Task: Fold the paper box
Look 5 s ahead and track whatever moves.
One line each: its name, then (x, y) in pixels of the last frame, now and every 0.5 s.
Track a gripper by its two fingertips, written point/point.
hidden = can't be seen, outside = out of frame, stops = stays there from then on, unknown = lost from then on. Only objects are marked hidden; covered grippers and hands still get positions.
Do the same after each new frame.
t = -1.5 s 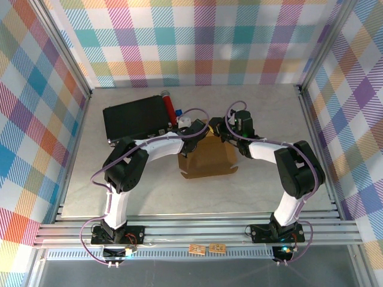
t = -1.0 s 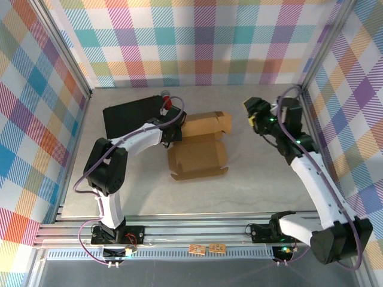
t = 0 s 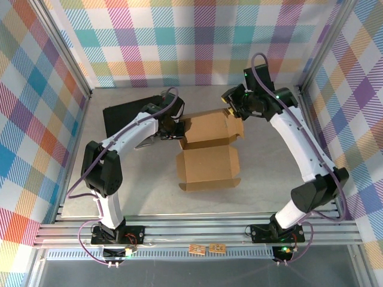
brown cardboard box: (209, 149) (209, 148) (208, 147) (207, 146) (206, 144) (205, 142) stops
robot's left gripper: (179, 137)/(180, 137) (178, 136)/(178, 136) (178, 136)/(178, 136) (177, 132)/(177, 132) (175, 130)/(175, 130) (174, 130)/(174, 130) (174, 131)/(175, 131) (172, 130)/(172, 130) (172, 130)/(173, 130) (171, 130)/(172, 129) (173, 133)/(173, 133)
robot's right gripper: (225, 99)/(230, 107) (222, 106)/(228, 114) (218, 109)/(218, 109) (233, 117)/(239, 124) (228, 133)/(234, 138) (220, 125)/(227, 129) (211, 126)/(219, 129) (232, 112)/(241, 111) (229, 111)/(229, 111) (213, 118)/(213, 118) (190, 117)/(211, 108)

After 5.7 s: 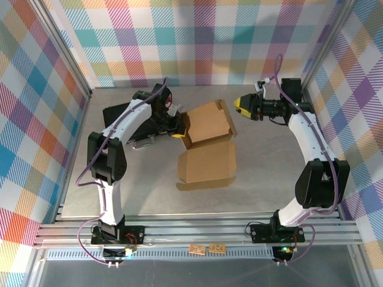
robot's left gripper: (184, 136)/(184, 136) (185, 137)/(186, 137) (184, 137)/(184, 137) (183, 136)/(184, 136) (182, 136)/(182, 136) (180, 134)/(181, 134) (179, 134)/(179, 133) (175, 136)/(177, 136) (167, 137)/(177, 134) (174, 142)/(184, 139) (181, 140)/(183, 139)
robot's right gripper: (234, 105)/(236, 110) (225, 115)/(228, 117) (217, 120)/(226, 120) (218, 120)/(226, 118) (225, 114)/(225, 114) (228, 111)/(229, 111) (227, 112)/(228, 112) (223, 119)/(223, 119) (227, 120)/(227, 119) (227, 121)/(227, 121) (225, 124)/(225, 124)

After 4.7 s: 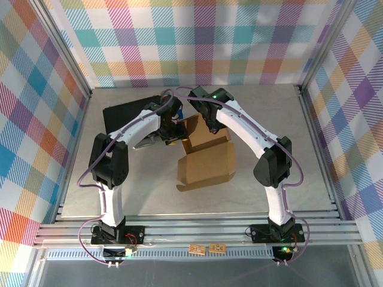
brown cardboard box: (206, 148) (206, 149) (212, 146) (223, 141) (218, 142) (217, 141) (217, 143) (217, 145) (212, 147) (204, 149) (197, 149)
robot's left gripper: (175, 142)/(184, 140) (182, 140)/(182, 140) (180, 136)/(182, 135) (164, 125)/(172, 119) (183, 172)/(190, 157) (196, 175)/(200, 162) (196, 173)/(197, 168) (193, 171)/(194, 169) (191, 167)/(191, 167) (178, 157)/(178, 157) (167, 133)/(167, 133)
robot's right gripper: (226, 122)/(226, 122) (226, 126)/(226, 126) (229, 126)/(229, 126) (250, 127)/(251, 127) (248, 130)/(248, 130) (246, 131)/(246, 131) (245, 134)/(246, 134) (244, 137)/(245, 137) (242, 141)/(242, 141) (232, 147)/(240, 150) (224, 135)/(234, 142)

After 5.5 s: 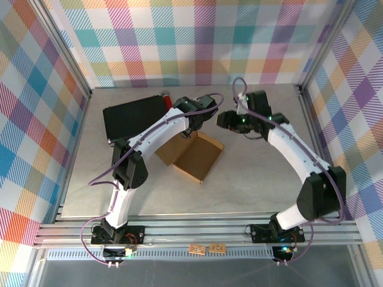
brown cardboard box: (189, 149) (191, 148) (196, 150) (196, 150) (197, 150) (197, 149) (205, 145) (208, 146) (209, 145) (204, 144) (200, 143)
robot's left gripper: (174, 121)/(174, 121) (182, 120)/(182, 120) (188, 120)/(188, 120) (189, 121)/(189, 121) (189, 121)/(189, 121) (189, 117)/(190, 119) (156, 136)/(165, 138) (170, 145)/(178, 147) (181, 140)/(181, 140) (179, 130)/(179, 130) (175, 129)/(175, 129)
robot's right gripper: (217, 122)/(224, 124) (210, 132)/(217, 127) (207, 123)/(212, 119) (214, 121)/(222, 115) (211, 124)/(215, 120) (210, 122)/(211, 122) (219, 121)/(219, 121) (219, 122)/(219, 122) (222, 124)/(222, 124) (223, 121)/(224, 121) (221, 127)/(225, 127)

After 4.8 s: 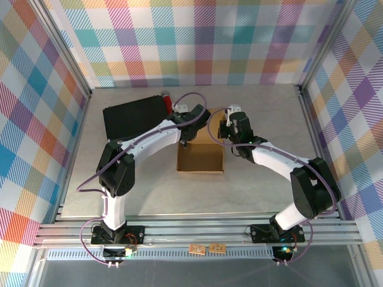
brown cardboard box: (201, 143) (199, 142) (201, 142) (203, 142) (205, 143) (205, 145) (205, 149) (202, 152) (197, 155) stops
robot's left gripper: (177, 127)/(177, 127) (174, 130)/(174, 130) (179, 125)/(179, 125) (181, 126)/(181, 126) (183, 127)/(183, 127) (184, 131)/(184, 131) (183, 139)/(190, 138) (185, 147)/(192, 143) (171, 141)/(178, 132) (159, 144)/(164, 132) (171, 149)/(175, 137)
robot's right gripper: (222, 122)/(222, 122) (218, 121)/(233, 123) (239, 93)/(248, 104) (225, 116)/(230, 124) (222, 123)/(226, 130) (222, 126)/(225, 131) (223, 134)/(225, 137) (224, 137)/(226, 139) (223, 139)/(225, 141) (221, 129)/(227, 135) (212, 132)/(217, 137)

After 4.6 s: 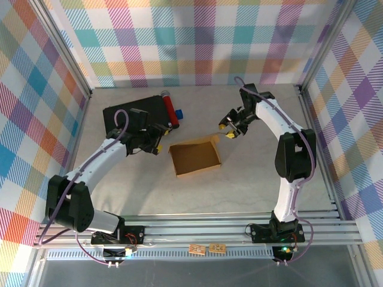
brown cardboard box: (195, 155) (196, 155) (195, 156) (195, 156) (195, 157) (194, 159) (194, 160) (194, 160) (173, 153) (168, 152) (168, 151)
robot's left gripper: (162, 146)/(167, 134) (173, 149)/(177, 139) (173, 151)/(177, 142) (169, 159)/(176, 152) (168, 162)/(174, 157) (169, 165)/(175, 161) (165, 164)/(173, 159) (168, 161)/(171, 159) (165, 160)/(166, 160) (162, 164)/(162, 164) (162, 163)/(162, 163)
robot's right gripper: (220, 129)/(226, 135) (212, 133)/(216, 138) (212, 137)/(215, 140) (214, 147)/(217, 150) (216, 144)/(222, 148) (213, 154)/(221, 159) (216, 148)/(224, 155) (215, 145)/(223, 152) (213, 144)/(219, 152) (207, 137)/(214, 144) (172, 119)/(188, 119)

